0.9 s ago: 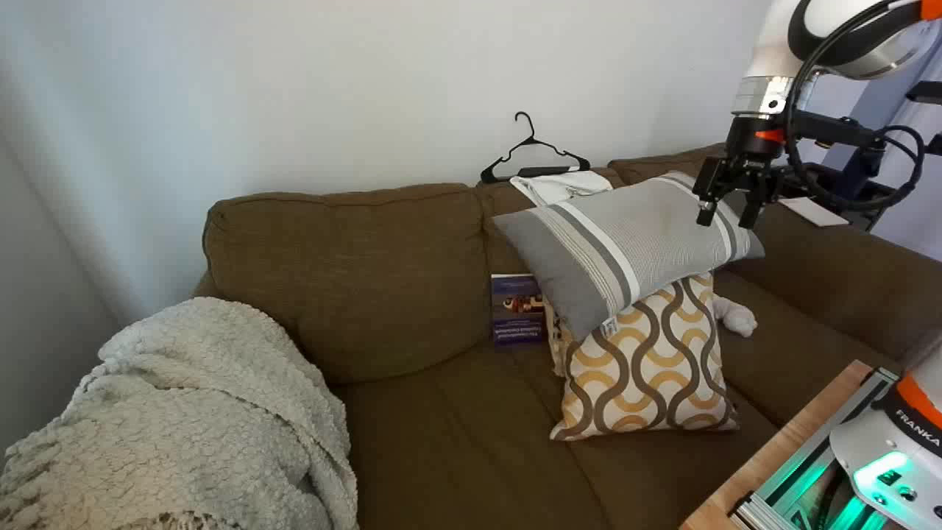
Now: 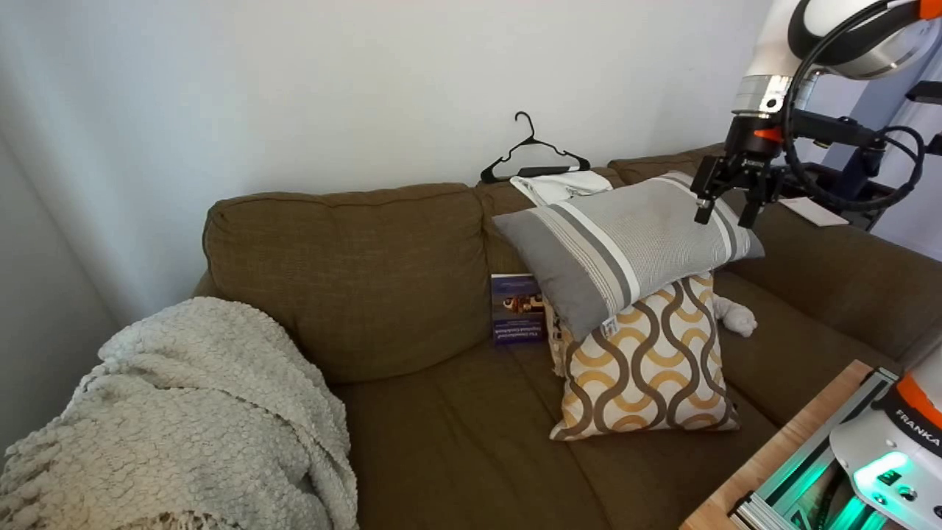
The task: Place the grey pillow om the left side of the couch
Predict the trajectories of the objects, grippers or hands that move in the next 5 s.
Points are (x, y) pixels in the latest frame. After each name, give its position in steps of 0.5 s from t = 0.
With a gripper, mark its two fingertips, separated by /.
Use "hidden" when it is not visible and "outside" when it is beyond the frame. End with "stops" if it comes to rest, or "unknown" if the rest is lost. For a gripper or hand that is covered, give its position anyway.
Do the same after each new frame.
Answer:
grey striped pillow: (626, 244) (626, 244) (626, 244) (626, 244) (626, 244) (625, 244) (625, 243) (624, 242) (620, 232) (578, 205) (544, 192)
black robot gripper: (699, 222)/(745, 227) (689, 198)/(735, 212) (674, 187)/(717, 208) (658, 189)/(695, 212) (644, 195)/(674, 219) (636, 202)/(658, 222) (635, 210)/(649, 221) (634, 216)/(640, 219) (631, 192)/(637, 193) (601, 152)/(607, 154) (566, 123)/(572, 126)

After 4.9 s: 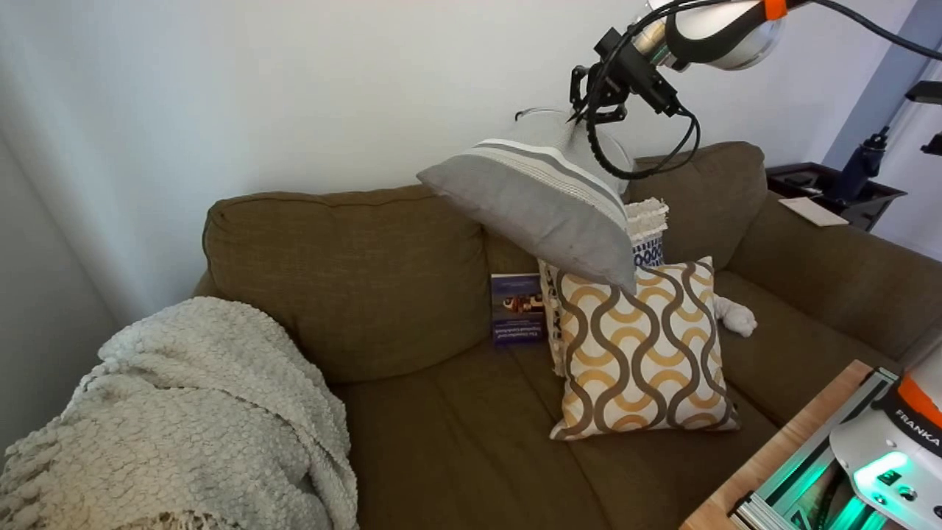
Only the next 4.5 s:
grey striped pillow: (545, 191) (537, 198) (472, 209) (445, 212) (390, 229) (376, 234) (361, 309) (378, 364) (384, 375) (390, 386)
black robot gripper: (567, 122)/(573, 125) (561, 127)/(567, 130) (497, 139)/(503, 142) (438, 142)/(442, 145) (380, 152)/(384, 155) (363, 165)/(368, 168) (350, 230)/(355, 234) (362, 293)/(369, 297) (355, 278)/(377, 283) (349, 264)/(384, 268)

